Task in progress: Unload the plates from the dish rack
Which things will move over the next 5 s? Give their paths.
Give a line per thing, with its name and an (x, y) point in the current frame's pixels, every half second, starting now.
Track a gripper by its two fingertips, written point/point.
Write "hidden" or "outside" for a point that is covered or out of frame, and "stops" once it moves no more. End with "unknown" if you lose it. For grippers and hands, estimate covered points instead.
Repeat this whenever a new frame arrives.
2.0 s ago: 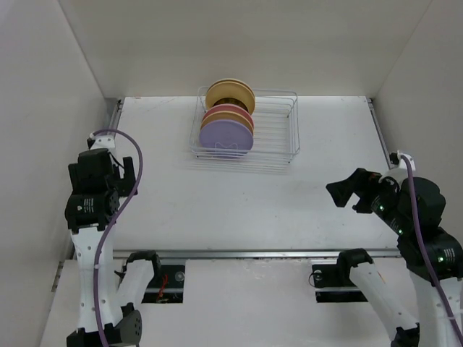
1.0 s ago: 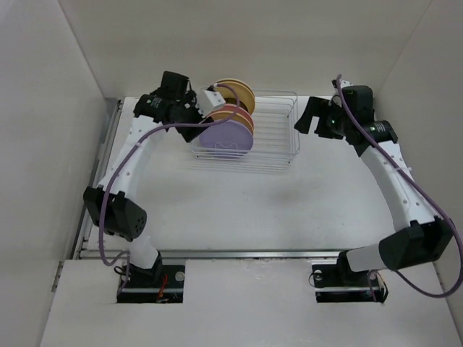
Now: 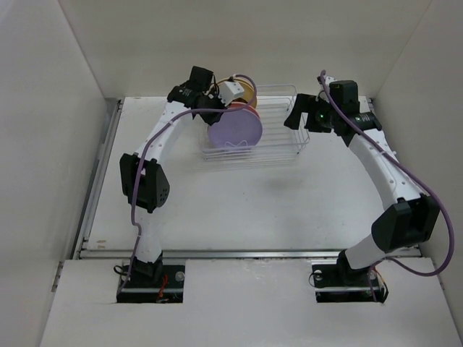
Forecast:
purple plate: (235, 130) (232, 126) (226, 116) (225, 191) (226, 207) stops
large yellow plate: (234, 126) (235, 129) (235, 131) (236, 131) (236, 131) (233, 126) (233, 125) (233, 125) (231, 124) (228, 117) (230, 113)
robot's left gripper: (217, 118)/(219, 119) (213, 113)/(214, 115) (205, 101)/(206, 102) (208, 174)/(209, 175) (208, 192)/(209, 193) (205, 190)/(209, 194) (200, 184)/(204, 188) (187, 117)/(198, 119) (197, 140)/(199, 140) (198, 142)/(199, 142) (198, 144)/(199, 144)
robot's right gripper: (285, 123)/(306, 125) (279, 126)/(299, 128) (264, 130)/(283, 130) (289, 104)/(311, 110) (302, 123)/(313, 128) (301, 132)/(301, 132) (303, 126)/(317, 128) (268, 119)/(282, 115) (249, 118)/(257, 114) (252, 118)/(252, 118) (259, 108)/(259, 108)

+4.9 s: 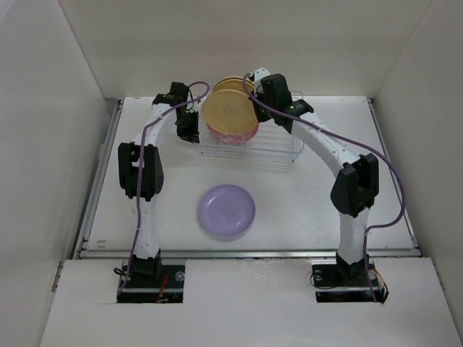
large yellow plate: (230, 112) (230, 115) (229, 172) (228, 207) (228, 207) (228, 207) (228, 207) (228, 207) (228, 207) hidden hidden
pink plate: (233, 123) (233, 123) (233, 123) (233, 124) (231, 128) (229, 129) (229, 113) (232, 143) (230, 199) (228, 207) (228, 207)
robot's left gripper: (198, 144)/(199, 144) (198, 144)/(199, 144) (198, 144)/(199, 144) (198, 144)/(199, 144) (197, 151)/(199, 151) stops
robot's right gripper: (256, 112)/(256, 112) (261, 109)/(261, 109) (249, 191)/(249, 191) (247, 193)/(259, 185) (243, 103)/(259, 97) (240, 119)/(247, 114) (250, 109)/(250, 109) (267, 107)/(267, 107) (253, 186)/(253, 186) (245, 183)/(257, 173) (238, 103)/(246, 98)

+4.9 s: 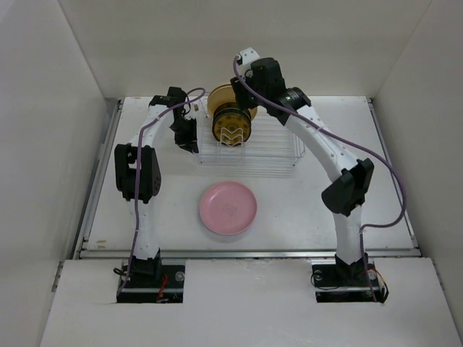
small yellow patterned plate: (231, 129) (231, 129) (232, 127) (235, 116) (238, 104) (263, 161) (281, 202) (285, 205) stops
robot's right gripper: (236, 100)/(248, 94) (234, 119)/(242, 114) (235, 121)/(242, 117) (240, 120)/(242, 118) (253, 98)/(254, 98) (278, 159)/(279, 158) (300, 205)/(300, 205) (300, 199)/(308, 203) (267, 117)/(279, 117) (240, 106)/(249, 102) (237, 115)/(244, 112)

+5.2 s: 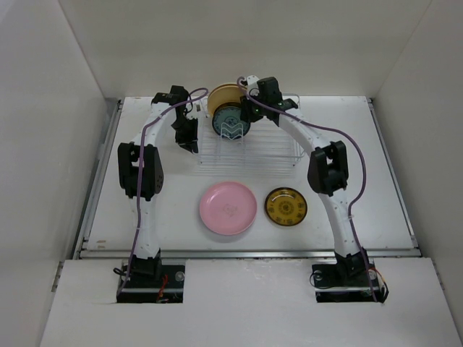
small blue patterned plate: (231, 123) (227, 113) (242, 83) (270, 188) (289, 207) stops
small yellow patterned plate: (232, 118) (236, 121) (237, 121) (235, 119) (234, 119) (234, 119) (234, 119) (234, 119) (231, 115) (226, 106) (230, 102)
robot's right gripper: (240, 118)/(243, 117) (242, 112)/(242, 112) (258, 88)/(259, 88) (286, 193)/(286, 193) (301, 215)/(301, 216) (295, 212)/(309, 221) (270, 133)/(288, 135) (239, 107)/(252, 102) (238, 108)/(242, 106) (238, 101)/(239, 101) (246, 104)/(246, 104)

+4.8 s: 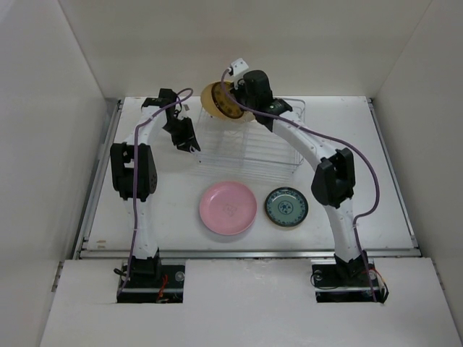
small yellow patterned plate: (228, 100) (233, 105) (239, 103) (260, 151) (275, 183) (286, 207) (284, 206) stops
large yellow plate: (227, 102) (234, 108) (235, 109) (228, 105) (223, 103) (220, 101) stops
cream plate: hidden (235, 105) (235, 105) (228, 101) (223, 99) (220, 98) stops
white wire dish rack: (251, 132) (251, 132) (251, 132) (245, 128) (241, 125) (239, 123) stops
robot's left gripper: (195, 152)/(199, 150) (195, 152)/(199, 150) (195, 151)/(199, 150) (190, 150)/(194, 148) (190, 150)/(194, 148) (187, 149)/(191, 147) (183, 146)/(186, 145) (169, 134)/(181, 134) (183, 80)/(194, 84) (196, 86)/(201, 88) (199, 88)/(204, 89)
robot's right gripper: (240, 96)/(241, 96) (245, 104)/(246, 103) (252, 96)/(253, 96) (279, 140)/(280, 140) (297, 204)/(297, 204) (295, 213)/(305, 220) (295, 208)/(305, 214) (294, 141)/(313, 149) (276, 124)/(293, 129) stops

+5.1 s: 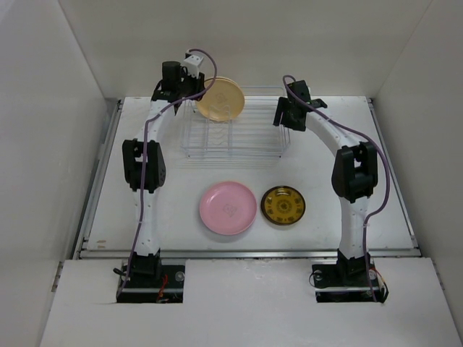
large yellow plate: (220, 100) (222, 96) (223, 87) (223, 87) (221, 132) (236, 196) (233, 205) (228, 205) stops
robot's left gripper: (199, 88)/(205, 91) (199, 95)/(200, 95) (197, 82)/(198, 83) (198, 81)/(200, 82) (199, 117)/(199, 118) (222, 176)/(223, 177) (220, 183)/(220, 184) (217, 179)/(220, 184) (219, 157)/(224, 165) (186, 85)/(206, 98) (194, 82)/(208, 90)
robot's right gripper: (277, 125)/(293, 128) (279, 127)/(293, 130) (280, 133)/(293, 135) (281, 135)/(294, 138) (281, 134)/(294, 136) (283, 136)/(295, 139) (283, 136)/(296, 139) (283, 136)/(296, 139) (283, 136)/(296, 138) (280, 135)/(294, 138) (280, 132)/(294, 134)

